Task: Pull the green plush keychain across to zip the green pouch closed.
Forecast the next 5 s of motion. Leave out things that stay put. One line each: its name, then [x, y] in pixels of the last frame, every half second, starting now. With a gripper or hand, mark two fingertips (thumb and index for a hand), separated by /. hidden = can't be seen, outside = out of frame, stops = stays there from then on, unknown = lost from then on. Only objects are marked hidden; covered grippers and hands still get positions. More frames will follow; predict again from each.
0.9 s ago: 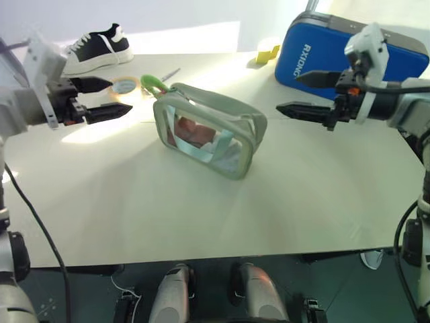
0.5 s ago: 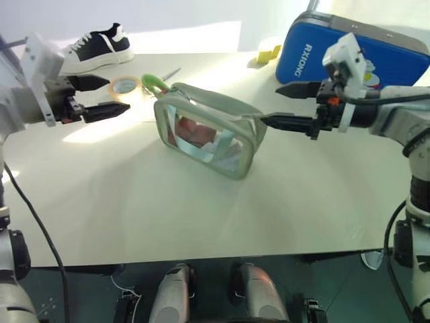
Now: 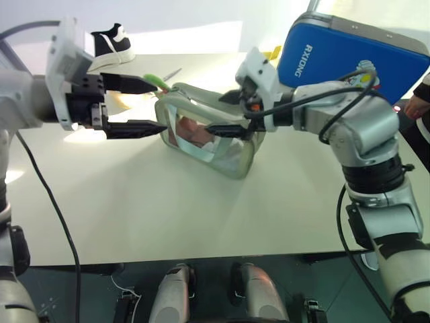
green pouch with clear window: [209, 130] [205, 130] [193, 131] [182, 133] [182, 133] [182, 134] [182, 134] [179, 134] [180, 134] stops
green plush keychain: [154, 86] [150, 87] [132, 98] [114, 108] [117, 107] [120, 105] [131, 88] [163, 99] [166, 99] [168, 97] [171, 97]
left gripper: [159, 88]/[168, 127] [149, 78]/[163, 116] [135, 77]/[152, 113] [122, 77]/[140, 111] [112, 87]/[126, 109] [115, 94]/[119, 104] [124, 78]/[123, 83] [160, 84]/[162, 96] [133, 118]/[146, 134] [134, 126]/[139, 132] [138, 125]/[140, 128]
right gripper: [218, 99]/[204, 129] [209, 115]/[206, 123] [210, 103]/[208, 122] [212, 91]/[209, 121] [226, 100]/[222, 123] [226, 113]/[222, 127] [225, 121]/[221, 128] [222, 120]/[218, 128] [222, 120]/[218, 128] [222, 119]/[217, 133] [198, 63]/[187, 76]
human hand: [405, 111]/[411, 118] [398, 112]/[404, 119] [398, 114]/[404, 121] [397, 116]/[403, 124] [398, 114]/[403, 122] [396, 116]/[401, 123] [394, 116]/[400, 123] [392, 114]/[398, 122] [393, 117]/[399, 125] stops

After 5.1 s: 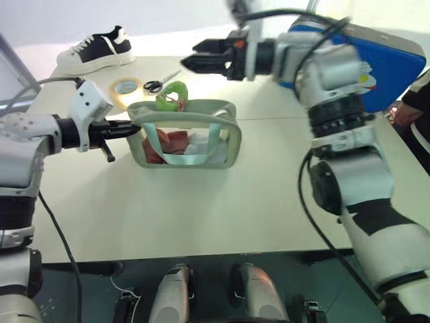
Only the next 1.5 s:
green plush keychain: [172, 97] [175, 97] [221, 59] hidden
left gripper: [138, 124]/[141, 128] [141, 125]/[144, 129] [144, 125]/[147, 129] [146, 127]/[150, 131]
right gripper: [192, 48]/[180, 62] [185, 86]/[174, 97] [222, 48]/[222, 52] [242, 137]/[240, 142]

